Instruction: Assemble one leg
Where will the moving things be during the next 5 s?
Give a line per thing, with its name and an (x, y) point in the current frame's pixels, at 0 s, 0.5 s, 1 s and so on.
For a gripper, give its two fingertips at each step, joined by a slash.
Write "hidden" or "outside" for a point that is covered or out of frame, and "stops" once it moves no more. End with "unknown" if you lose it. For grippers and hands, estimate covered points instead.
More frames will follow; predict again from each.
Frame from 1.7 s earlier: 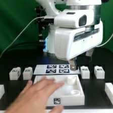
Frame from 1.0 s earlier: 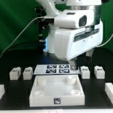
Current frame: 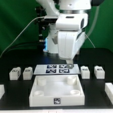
white square tabletop: (57, 90) (57, 90) (57, 91) (57, 91) (64, 92) (70, 94) (79, 95) (85, 97) (83, 97) stops
robot gripper: (70, 69)/(75, 59) (65, 73)/(68, 66) (59, 78)/(61, 73) (54, 82)/(54, 79) (60, 83)/(60, 81) (65, 85)/(65, 82) (74, 86)/(73, 84) (80, 88)/(79, 85) (78, 91)/(77, 84) (77, 94)/(75, 81) (77, 92)/(76, 79)

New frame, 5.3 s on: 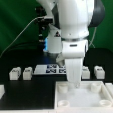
white table leg with tags: (99, 72) (99, 72) (99, 72) (99, 72) (99, 72) (99, 72) (99, 72) (101, 72) (101, 67) (101, 61) (100, 54)
robot gripper: (77, 88)/(78, 76) (83, 77)/(95, 67) (88, 73)/(107, 67) (95, 72)/(112, 69) (94, 69)/(112, 67) (95, 70)/(112, 69) (92, 74)/(109, 73) (97, 74)/(106, 73) (97, 69)/(105, 68) (97, 63)/(105, 62) (96, 53)/(105, 52)

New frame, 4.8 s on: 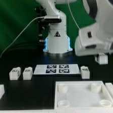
white square tabletop: (83, 97) (83, 97) (83, 97) (83, 97) (83, 97) (83, 97) (83, 97) (82, 97) (85, 97) stops
white table leg with tags: (101, 58) (99, 48) (100, 48) (103, 59) (107, 71) (107, 78) (107, 83) (106, 89) (108, 89) (107, 89) (106, 89)
robot gripper: (97, 59)/(105, 58) (94, 45)/(105, 43) (93, 41)/(107, 38) (95, 51)/(109, 49) (98, 62)/(112, 60) (98, 69)/(112, 67) (97, 74)/(112, 73) (97, 80)/(112, 78) (98, 81)/(112, 79) (94, 82)/(112, 80) (92, 83)/(112, 80)

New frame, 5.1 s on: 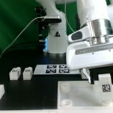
white table leg with tags: (106, 89) (106, 89) (106, 89) (106, 89) (107, 89) (106, 90) (106, 90) (107, 90) (107, 90) (107, 90) (108, 90)
robot gripper: (91, 83)/(112, 80) (91, 79)/(112, 76) (94, 82)/(112, 79) (97, 86)/(112, 83) (99, 87)/(112, 85) (99, 86)/(112, 88) (102, 85)/(111, 91) (99, 86)/(112, 92) (95, 87)/(112, 91) (98, 88)/(112, 86) (100, 86)/(112, 87)

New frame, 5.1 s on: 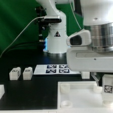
white table leg with tags: (108, 90) (109, 91) (110, 91) (109, 91) (109, 92) (109, 92) (108, 92) (108, 92) (110, 92) stops
robot gripper: (100, 86)/(112, 88) (103, 85)/(112, 92) (105, 83)/(112, 95) (102, 84)/(112, 94) (102, 85)/(112, 92) (101, 87)/(112, 89) (102, 85)/(112, 91) (104, 84)/(111, 92) (101, 84)/(112, 93) (99, 86)/(112, 89) (99, 87)/(112, 88)

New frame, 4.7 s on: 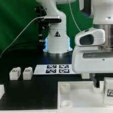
robot gripper: (97, 88)/(112, 87) (100, 87)/(112, 89) (103, 86)/(112, 92) (104, 86)/(112, 94) (101, 86)/(112, 94) (99, 88)/(112, 90) (101, 89)/(112, 88) (102, 88)/(112, 90) (101, 85)/(109, 94) (98, 86)/(111, 93) (95, 86)/(112, 93)

